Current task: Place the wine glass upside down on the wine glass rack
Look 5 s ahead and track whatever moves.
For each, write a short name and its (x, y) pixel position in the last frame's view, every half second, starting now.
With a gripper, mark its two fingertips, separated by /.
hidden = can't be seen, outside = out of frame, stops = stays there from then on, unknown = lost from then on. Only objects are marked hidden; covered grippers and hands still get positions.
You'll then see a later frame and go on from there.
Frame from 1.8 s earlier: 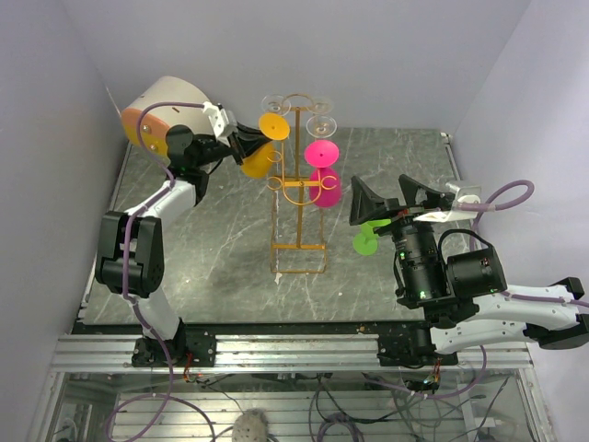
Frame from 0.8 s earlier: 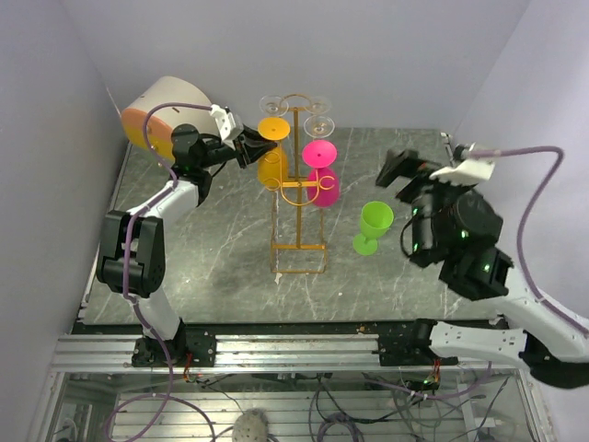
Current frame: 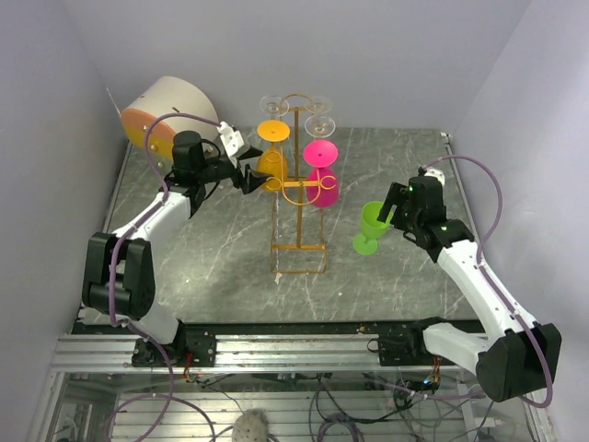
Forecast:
green wine glass: (373, 227) (373, 227) (373, 223) (380, 204) (401, 132) (342, 89) (280, 94) (262, 102) (239, 109) (222, 111) (224, 110)
robot's left gripper: (264, 156)/(273, 178) (252, 170)/(264, 197) (246, 183)/(257, 211) (235, 185)/(251, 209) (201, 145)/(230, 163) (232, 138)/(242, 120) (238, 111)/(234, 81) (238, 100)/(233, 75) (235, 93)/(230, 76) (230, 90)/(226, 77) (224, 80)/(224, 79)
robot's right gripper: (383, 210)/(408, 219) (387, 212)/(401, 217) (392, 214)/(401, 217) (397, 211)/(398, 212) (450, 126)/(451, 127) (387, 67)/(388, 67) (308, 95)/(309, 95) (294, 103)/(295, 103) (263, 116)/(264, 115) (248, 122)/(250, 122) (246, 128)/(250, 126)

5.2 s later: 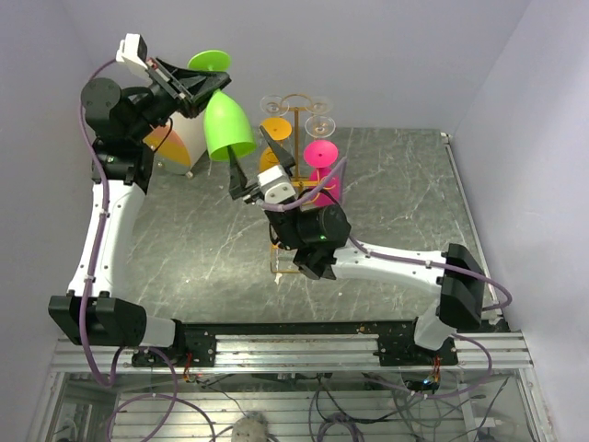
green wine glass: (225, 110) (209, 135) (204, 174) (217, 178) (235, 173) (246, 174) (251, 174) (255, 173) (259, 172) (264, 174) (273, 179)
robot's left gripper: (226, 75)/(226, 75) (229, 95)/(229, 95) (225, 158)/(225, 159) (237, 161)/(237, 161) (257, 161)/(257, 162) (265, 163)/(265, 163) (273, 164)/(273, 164) (277, 165)/(277, 165) (280, 163)/(280, 163) (283, 153)/(285, 178) (279, 160)/(281, 188)
robot's right gripper: (227, 144)/(258, 127) (234, 202)/(276, 164) (279, 169)/(330, 149) (312, 172)/(362, 161) (326, 174)/(375, 167) (334, 177)/(382, 172) (336, 179)/(384, 174) (338, 179)/(385, 175) (336, 180)/(383, 175) stops

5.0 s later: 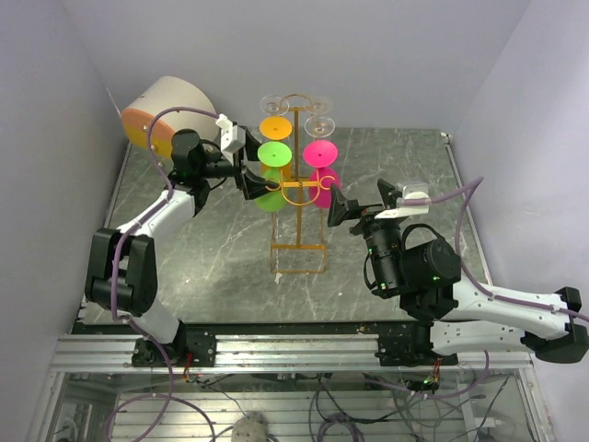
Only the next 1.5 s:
robot's left gripper: (280, 160)/(282, 187) (260, 183)/(262, 212) (213, 177)/(229, 206) (138, 179)/(175, 191)
robot's right gripper: (334, 182)/(379, 178) (340, 176)/(385, 180) (402, 135)/(444, 151) (404, 179)/(433, 199)

